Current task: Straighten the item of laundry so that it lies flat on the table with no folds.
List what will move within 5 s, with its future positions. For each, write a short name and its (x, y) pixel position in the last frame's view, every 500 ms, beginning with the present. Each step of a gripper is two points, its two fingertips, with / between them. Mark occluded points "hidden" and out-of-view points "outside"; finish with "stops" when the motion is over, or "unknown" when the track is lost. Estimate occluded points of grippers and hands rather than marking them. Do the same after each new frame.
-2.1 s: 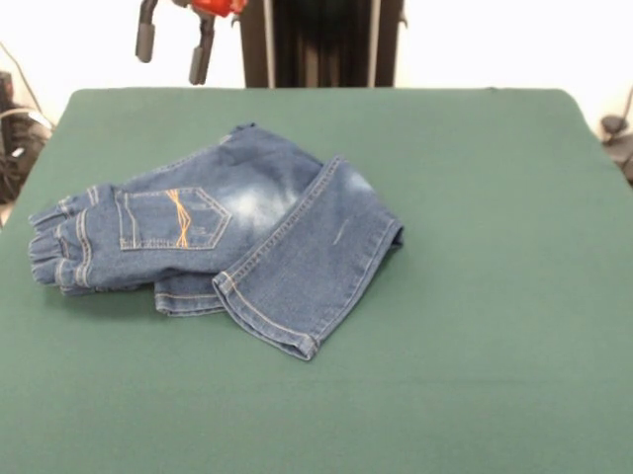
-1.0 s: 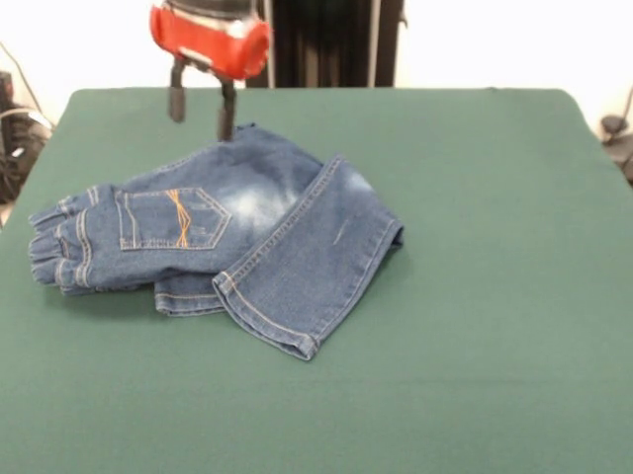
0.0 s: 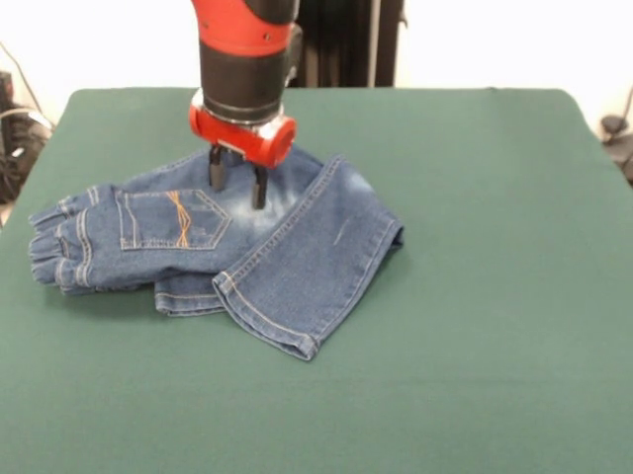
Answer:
blue denim jeans: (226, 238) (228, 242) (230, 245) (230, 247) (228, 253) stops
gripper: (253, 200)/(223, 186) (259, 225)/(230, 211) (260, 236)/(230, 220) (256, 237)/(226, 220) (248, 232)/(216, 212) (231, 209)/(201, 187) (228, 208)/(198, 185) (225, 221)/(195, 198) (213, 232)/(183, 208) (230, 263)/(202, 240) (266, 308)/(238, 284)

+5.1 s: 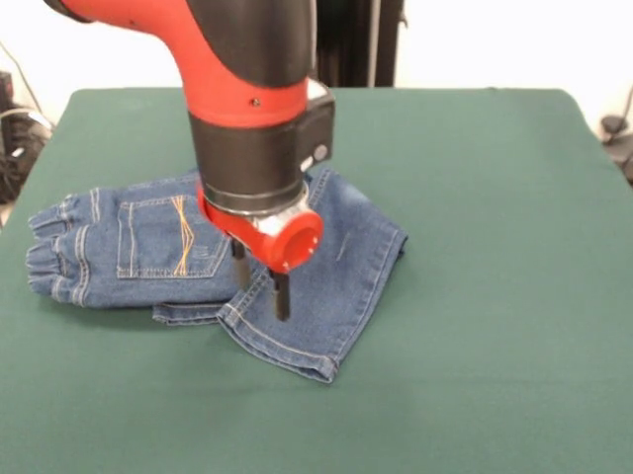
blue denim jeans: (228, 253) (228, 253) (228, 253) (228, 253) (228, 254) (228, 253) (228, 252) (235, 249) (236, 243) (229, 239) (219, 235)
gripper: (272, 311)/(244, 287) (305, 316)/(279, 293) (326, 307)/(300, 284) (326, 318)/(300, 295) (325, 319)/(300, 296) (309, 316)/(309, 316) (309, 315)/(309, 315) (336, 300)/(336, 300) (346, 284)/(346, 284) (308, 262)/(308, 262) (254, 221)/(254, 221)

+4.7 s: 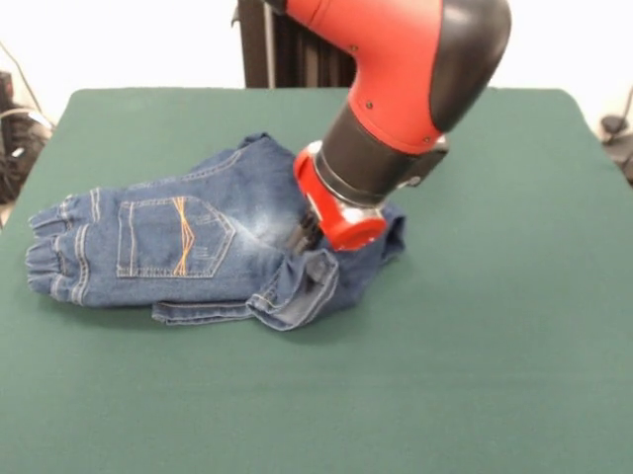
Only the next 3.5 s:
blue denim jeans: (225, 237) (216, 233) (216, 233) (218, 234) (220, 237) (223, 243) (230, 247) (239, 253)
gripper: (291, 251)/(291, 251) (243, 205)/(243, 205) (239, 205)/(239, 205) (253, 228)/(253, 228) (260, 238)/(260, 238) (279, 243)/(279, 243) (311, 247)/(311, 247) (366, 282)/(366, 282)

